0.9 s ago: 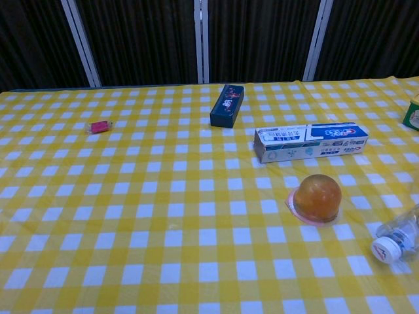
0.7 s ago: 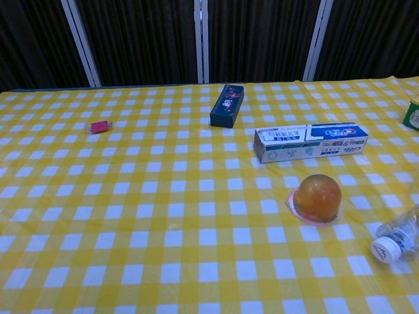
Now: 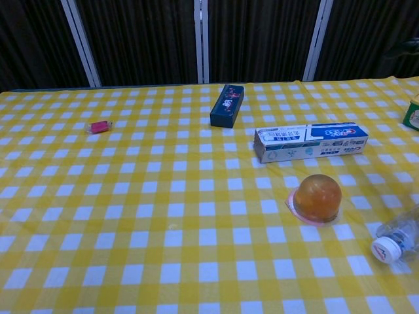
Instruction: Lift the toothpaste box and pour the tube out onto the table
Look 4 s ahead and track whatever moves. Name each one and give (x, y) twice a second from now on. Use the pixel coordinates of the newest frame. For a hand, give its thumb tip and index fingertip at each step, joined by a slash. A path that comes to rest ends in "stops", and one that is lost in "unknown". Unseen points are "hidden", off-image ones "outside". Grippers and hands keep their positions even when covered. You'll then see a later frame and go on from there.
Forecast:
white and blue toothpaste box: (310, 142) (310, 142) (310, 142) (307, 117) (297, 60) (265, 14) (277, 13) (298, 81) (274, 154)
toothpaste tube with white cap: hidden hidden hidden hidden hidden (231, 76) (177, 127) (168, 133) (168, 133)
five-fingered robot hand: (418, 101)/(384, 56) (323, 145)/(293, 94) (309, 154)/(287, 127) (303, 123)/(284, 101) (301, 67)/(272, 41) outside outside (312, 82)/(282, 47) (301, 133)/(256, 74)

